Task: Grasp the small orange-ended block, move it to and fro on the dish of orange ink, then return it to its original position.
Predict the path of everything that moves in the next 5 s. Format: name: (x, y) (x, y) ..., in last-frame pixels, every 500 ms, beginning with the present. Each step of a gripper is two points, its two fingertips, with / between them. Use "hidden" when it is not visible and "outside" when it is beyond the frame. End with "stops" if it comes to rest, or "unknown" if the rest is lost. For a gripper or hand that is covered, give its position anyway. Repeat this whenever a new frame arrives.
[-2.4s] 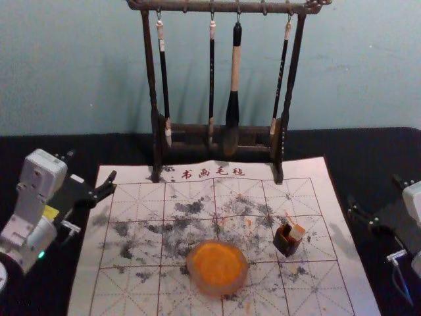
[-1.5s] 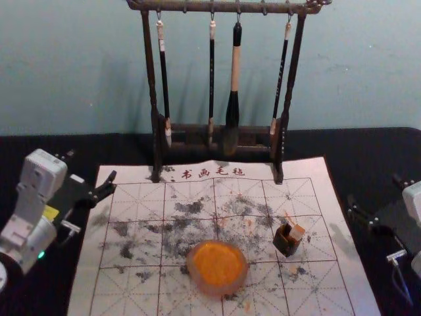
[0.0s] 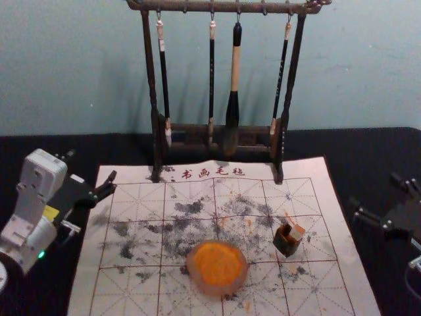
small orange-ended block: (293, 239) (293, 239) (293, 239) (293, 239) (293, 239) (293, 239) (293, 239) (293, 238) (296, 236) (297, 236) (297, 231)
robot's right gripper: (353, 198)/(392, 175) (325, 239)/(357, 207) (311, 256)/(338, 223) (302, 248)/(327, 219) (290, 241)/(315, 214) (284, 237)/(308, 210) (284, 236)/(308, 210) (286, 232)/(305, 213) (293, 226)/(300, 219) (296, 225)/(299, 222) (296, 222)/(299, 219)

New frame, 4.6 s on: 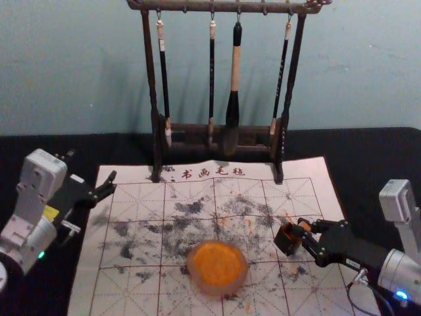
small orange-ended block: (297, 236) (297, 230) (298, 216) (287, 218) (265, 232) (244, 246) (229, 257) (222, 259) (216, 258) (210, 256) (218, 250)
robot's right gripper: (296, 225)/(299, 222) (296, 220)/(299, 217) (300, 208)/(303, 205) (287, 190)/(290, 187) (255, 213)/(257, 208) (235, 237)/(237, 232) (222, 251)/(224, 246) (212, 256)/(213, 251) (208, 256)/(209, 250) (204, 249)/(205, 244) (213, 239)/(214, 234)

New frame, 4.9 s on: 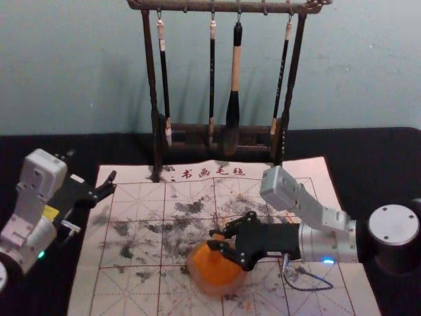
small orange-ended block: (215, 248) (230, 255) (224, 267) (215, 263) (218, 252) (228, 250) (224, 259) (218, 265) (216, 256) (227, 249) (228, 261)
robot's right gripper: (209, 240)/(211, 235) (224, 246)/(225, 241) (218, 260)/(219, 254) (209, 257)/(210, 252) (212, 244)/(213, 239) (221, 243)/(223, 238) (222, 255)/(223, 249) (212, 259)/(213, 254) (210, 250)/(211, 245) (220, 241)/(221, 236) (223, 253)/(224, 248)

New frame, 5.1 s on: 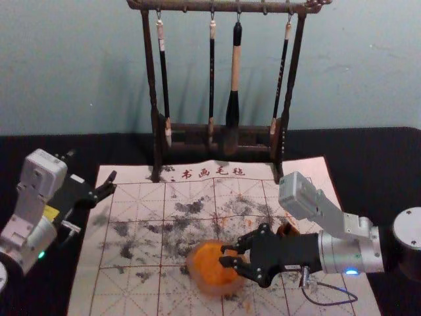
small orange-ended block: (228, 264) (222, 265) (223, 255) (231, 254) (238, 245) (269, 222) (299, 207) (298, 215) (296, 222) (293, 228) (290, 233)
robot's right gripper: (221, 257)/(222, 251) (211, 261)/(212, 256) (214, 249)/(215, 244) (226, 245)/(227, 240) (229, 240)/(230, 235) (260, 212)/(262, 208) (294, 198)/(297, 194) (295, 205)/(298, 201) (291, 214)/(293, 211) (286, 222)/(288, 219) (285, 225)/(287, 222)

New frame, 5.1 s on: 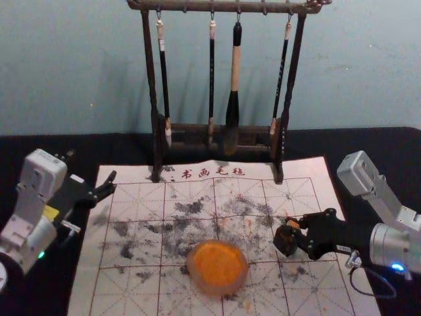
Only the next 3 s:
robot's right gripper: (285, 225)/(287, 222) (285, 225)/(287, 222) (281, 229)/(288, 218) (275, 237)/(292, 210) (274, 240)/(295, 208) (281, 198)/(309, 170) (341, 186)/(381, 167)

